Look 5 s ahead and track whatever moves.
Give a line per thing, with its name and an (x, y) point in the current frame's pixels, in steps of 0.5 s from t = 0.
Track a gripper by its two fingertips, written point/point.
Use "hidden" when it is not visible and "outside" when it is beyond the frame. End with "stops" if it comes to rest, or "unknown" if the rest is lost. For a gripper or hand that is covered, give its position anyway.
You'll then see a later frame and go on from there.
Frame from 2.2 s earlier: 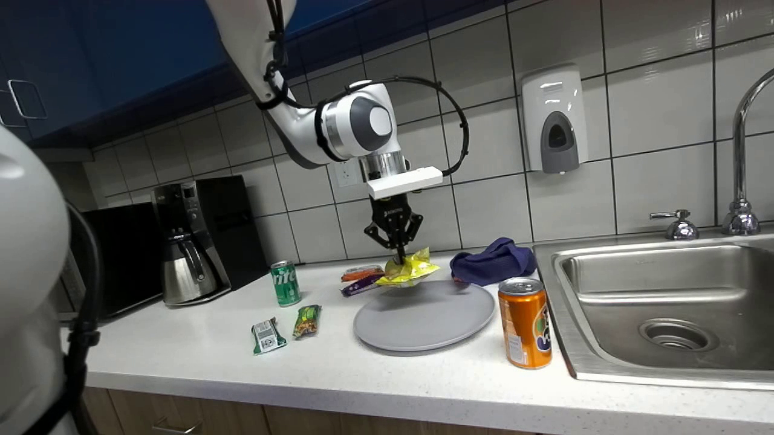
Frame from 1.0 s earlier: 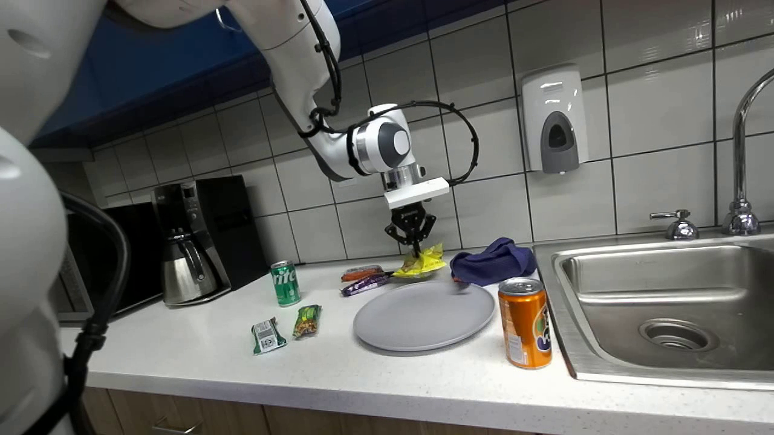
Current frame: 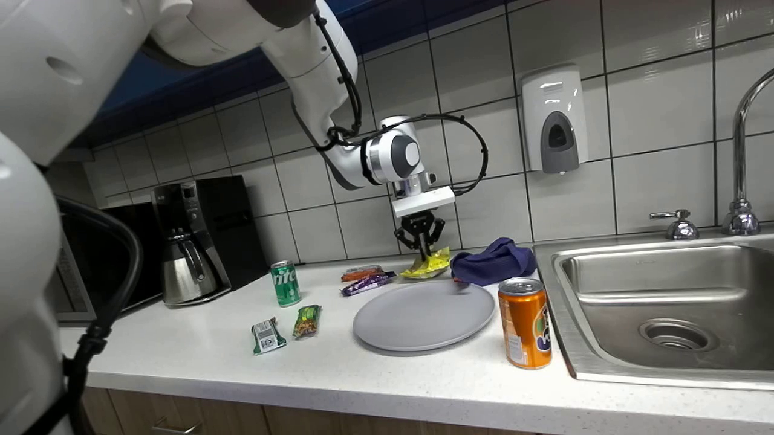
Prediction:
gripper: (429, 259)/(424, 260) (432, 251)/(410, 258) (418, 239)/(386, 248) (413, 243)/(380, 250) (412, 244)/(380, 251) (405, 251)/(372, 255) (393, 262)/(363, 263) (375, 274)/(350, 273) (373, 281)/(351, 278) (377, 284)/(356, 280) (372, 285)/(362, 283)

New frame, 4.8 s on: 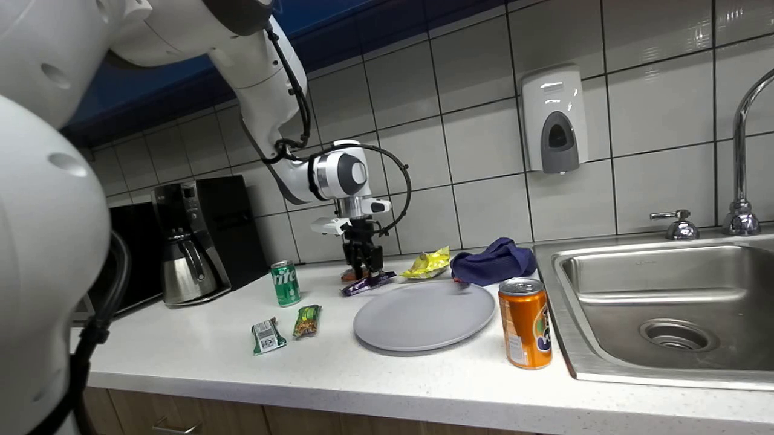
purple snack bar: (368, 284) (366, 282) (365, 278) (368, 273) (371, 269) (376, 267) (388, 273) (403, 281) (421, 287) (439, 292) (448, 299)
gripper: (374, 285)/(360, 281) (370, 285)/(366, 283) (369, 279)/(365, 279) (365, 271)/(361, 270) (368, 267)/(364, 267) (382, 268)/(377, 267) (392, 276)/(386, 276) (409, 283)/(404, 283) (426, 291)/(420, 290) (446, 295)/(439, 295) (454, 301)/(447, 301)

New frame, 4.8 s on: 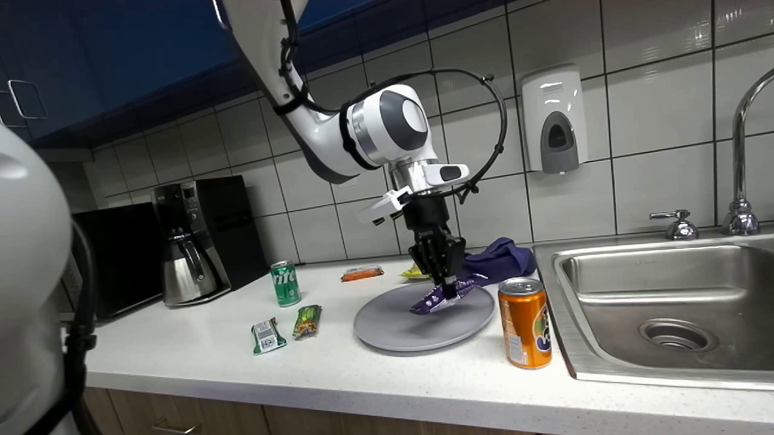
purple snack bar: (446, 295) (451, 306) (455, 316) (456, 322) stops
gripper: (452, 298)/(445, 298) (457, 308)/(451, 308) (460, 321)/(454, 320) (462, 324)/(452, 323) (466, 308)/(439, 306) (451, 283)/(421, 284) (438, 267)/(411, 268) (430, 263)/(405, 261) (421, 265)/(397, 262) stops

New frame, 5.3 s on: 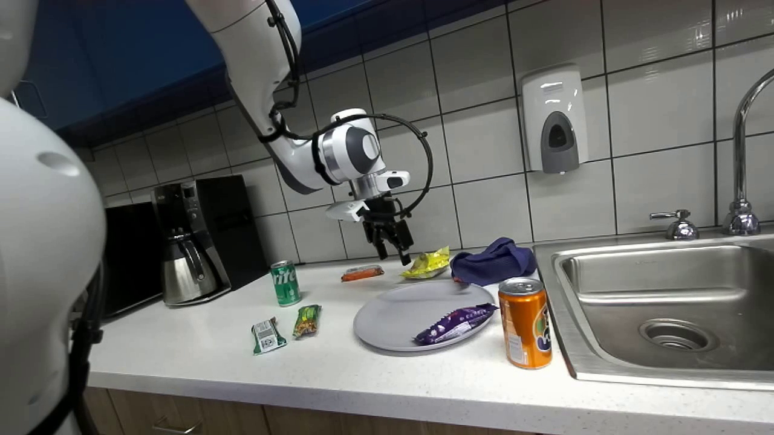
orange snack bar: (362, 273) (362, 273) (362, 273) (362, 273) (362, 273) (362, 273) (360, 272) (358, 272) (357, 267) (356, 262) (356, 256)
gripper: (407, 263)/(384, 259) (393, 261)/(372, 256) (383, 263)/(366, 255) (374, 263)/(359, 254) (365, 266)/(353, 257) (365, 274)/(354, 265) (363, 274)/(355, 267) (361, 273)/(356, 269) (359, 267)/(353, 264) (358, 258)/(352, 255) (359, 257)/(353, 254)

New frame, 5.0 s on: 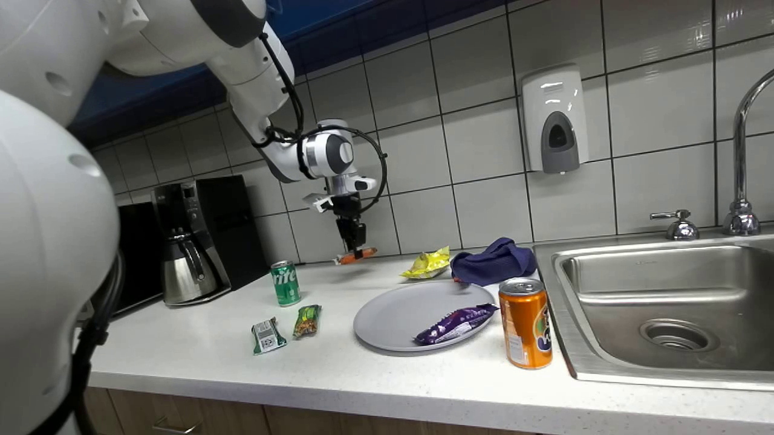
orange snack bar: (356, 256) (358, 257) (359, 255) (370, 259) (388, 265) (405, 272) (419, 281) (428, 291) (438, 301) (440, 306) (440, 310)
gripper: (359, 257)/(353, 254) (362, 260)/(355, 257) (364, 257)/(357, 254) (373, 261)/(366, 258) (395, 266)/(387, 264) (412, 274)/(404, 272) (423, 284)/(415, 282) (435, 293)/(428, 291) (444, 303)/(437, 300) (447, 312)/(441, 309) (449, 306)/(435, 300)

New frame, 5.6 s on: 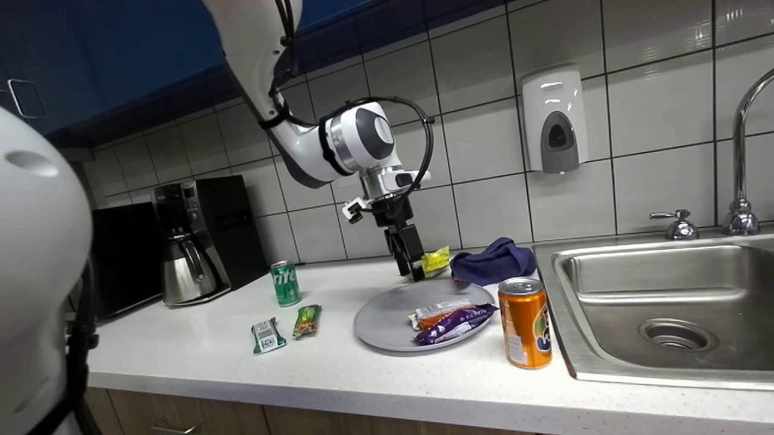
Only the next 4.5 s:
gripper: (421, 280)/(406, 276) (397, 272)/(379, 267) (396, 271)/(378, 267) (396, 271)/(378, 267) (394, 271)/(374, 267) (381, 270)/(353, 270) (357, 275)/(323, 276) (334, 285)/(295, 285) (327, 297)/(286, 299) (327, 299)/(285, 300)

